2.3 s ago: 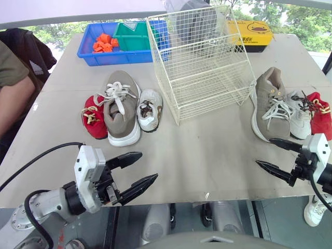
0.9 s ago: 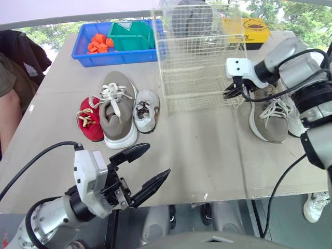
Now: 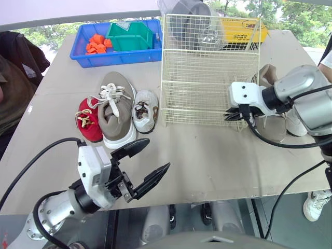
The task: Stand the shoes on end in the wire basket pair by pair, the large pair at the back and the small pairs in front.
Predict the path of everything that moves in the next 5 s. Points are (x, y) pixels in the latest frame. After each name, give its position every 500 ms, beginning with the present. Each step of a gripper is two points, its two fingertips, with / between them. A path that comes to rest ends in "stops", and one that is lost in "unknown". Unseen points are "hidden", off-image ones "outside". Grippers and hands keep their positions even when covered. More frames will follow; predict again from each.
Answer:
cream wire basket: (210, 72) (212, 72) (214, 73) (218, 74) (218, 73) (216, 73) (215, 71) stops
large taupe sneaker: (120, 109) (120, 109) (120, 109) (124, 106) (120, 75) (130, 58) (150, 60) (172, 64) (164, 54) (148, 41) (148, 39)
left gripper: (150, 140)/(170, 163) (129, 133)/(151, 145) (108, 126)/(131, 128) (110, 120)/(124, 120) (104, 99)/(114, 97) (96, 81)/(112, 83) (111, 77)/(120, 88) (131, 76)/(129, 96) (134, 74)/(139, 87) (133, 72)/(148, 74) (137, 60)/(150, 59)
right gripper: (225, 113)/(225, 120) (224, 112)/(222, 131) (224, 111)/(219, 143) (227, 118)/(223, 154) (219, 99)/(217, 137) (211, 41)/(208, 84) (198, 31)/(197, 63) (183, 35)/(186, 53) (178, 32)/(179, 43) (174, 27)/(173, 32) (186, 32)/(178, 48)

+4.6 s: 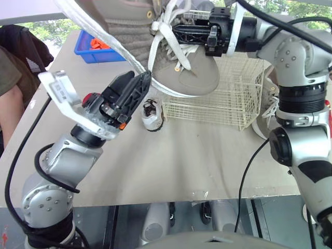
cream wire basket: (213, 70) (213, 70) (215, 71) (213, 70) (212, 72) (206, 73) stops
large taupe sneaker: (145, 39) (148, 39) (150, 18) (182, 3) (196, 17) (192, 31) (190, 39) (193, 40) (192, 40) stops
left gripper: (133, 72)/(150, 72) (138, 57)/(150, 56) (129, 16)/(136, 15) (161, 0)/(169, 0) (179, 3)/(189, 12) (175, 19)/(183, 38) (152, 17)/(161, 36) (167, 71)/(178, 94) (188, 119)/(201, 148) (188, 122)/(202, 152) (191, 122)/(205, 152)
right gripper: (174, 26)/(172, 30) (189, 34)/(180, 53) (226, 34)/(204, 64) (246, 80)/(219, 103) (245, 87)/(218, 109) (245, 91)/(218, 114) (250, 88)/(223, 111) (285, 88)/(260, 106) (296, 93)/(275, 104) (280, 99)/(266, 106) (271, 104)/(263, 107)

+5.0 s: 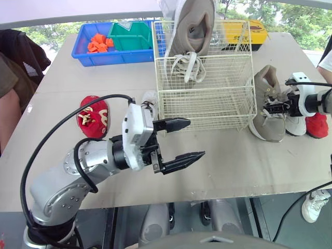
large taupe sneaker: (267, 105) (264, 107) (282, 82) (276, 56) (254, 28) (238, 7) (236, 30) (233, 35) (233, 37) (233, 37) (237, 38)
left gripper: (191, 122)/(205, 152) (191, 121)/(205, 151) (193, 118)/(207, 147) (184, 110)/(200, 136) (168, 99)/(188, 121) (156, 91)/(179, 110) (157, 91)/(180, 112) (157, 96)/(178, 116) (139, 101)/(162, 111) (117, 114)/(140, 118) (77, 134)/(105, 129)
right gripper: (271, 104)/(263, 107) (271, 103)/(265, 106) (291, 84)/(285, 88) (285, 58)/(281, 63) (264, 27)/(260, 33) (249, 5)/(246, 12) (251, 30)/(245, 31) (264, 39)/(235, 50) (237, 73)/(221, 100) (214, 106)/(210, 143) (202, 115)/(200, 153)

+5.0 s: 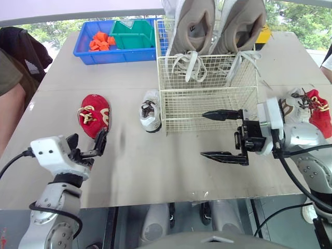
small white shoe: (149, 111) (152, 110) (160, 99) (167, 88) (179, 92) (194, 105) (192, 96) (176, 73) (171, 60) (170, 45) (181, 62)
left gripper: (77, 134)/(105, 129) (132, 117)/(153, 120) (134, 110)/(150, 116) (135, 104)/(147, 112) (142, 95)/(149, 110) (153, 84)/(157, 110) (154, 85)/(159, 106) (153, 93)/(161, 94) (159, 72)/(166, 71) (154, 52)/(162, 56) (157, 62)/(166, 76)
right gripper: (202, 115)/(200, 153) (210, 121)/(205, 159) (219, 87)/(214, 128) (228, 52)/(222, 96) (225, 54)/(221, 90) (215, 81)/(213, 102) (204, 88)/(201, 98) (194, 74)/(187, 83) (205, 81)/(194, 98) (233, 89)/(216, 120) (248, 96)/(228, 125)

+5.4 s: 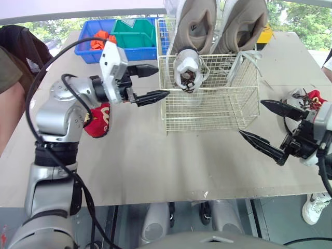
cream wire basket: (209, 74) (209, 74) (209, 74) (208, 74) (207, 74) (206, 74) (205, 74) (206, 74) (210, 77) (213, 79) (213, 79)
large taupe sneaker: (193, 39) (193, 39) (193, 39) (193, 39) (192, 39) (190, 39) (189, 39) (189, 40) (197, 41) (201, 42) (201, 42)
large taupe sneaker: (238, 38) (238, 38) (238, 38) (238, 38) (236, 38) (235, 38) (234, 38) (234, 38) (241, 41) (246, 43) (246, 43)
small white shoe: (297, 113) (297, 113) (297, 113) (297, 108) (297, 80) (296, 53) (272, 37) (245, 54) (240, 74) (242, 79) (242, 79)
left gripper: (159, 69)/(170, 92) (180, 85)/(194, 109) (201, 103)/(216, 127) (205, 112)/(217, 140) (204, 109)/(215, 137) (202, 107)/(213, 135) (186, 101)/(200, 125) (172, 100)/(189, 122) (173, 104)/(189, 125) (180, 107)/(194, 129) (167, 108)/(183, 125)
right gripper: (260, 101)/(239, 130) (290, 98)/(265, 118) (312, 98)/(291, 109) (310, 98)/(294, 104) (306, 77)/(293, 82) (302, 56)/(292, 61) (283, 46)/(269, 48) (260, 59)/(239, 61) (255, 79)/(230, 90) (268, 80)/(241, 99) (253, 66)/(231, 100)

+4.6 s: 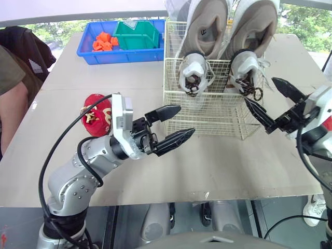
small red shoe: (95, 116) (95, 116) (99, 115) (99, 115) (95, 116) (94, 113) (103, 55) (158, 100) (167, 120) (173, 117) (143, 91)
left gripper: (181, 107)/(195, 129) (164, 108)/(181, 124) (87, 118)/(110, 114) (81, 113)/(85, 112) (85, 132)/(104, 127) (88, 129)/(100, 125) (84, 89)/(101, 87) (120, 110)/(126, 125) (134, 116)/(130, 132) (139, 105)/(137, 128) (125, 107)/(130, 115)
right gripper: (272, 78)/(244, 98) (248, 63)/(227, 101) (192, 92)/(191, 136) (192, 103)/(192, 147) (198, 108)/(196, 151) (200, 107)/(198, 150) (203, 70)/(198, 114) (197, 30)/(203, 73) (163, 88)/(169, 116) (176, 100)/(177, 109) (157, 78)/(155, 86)

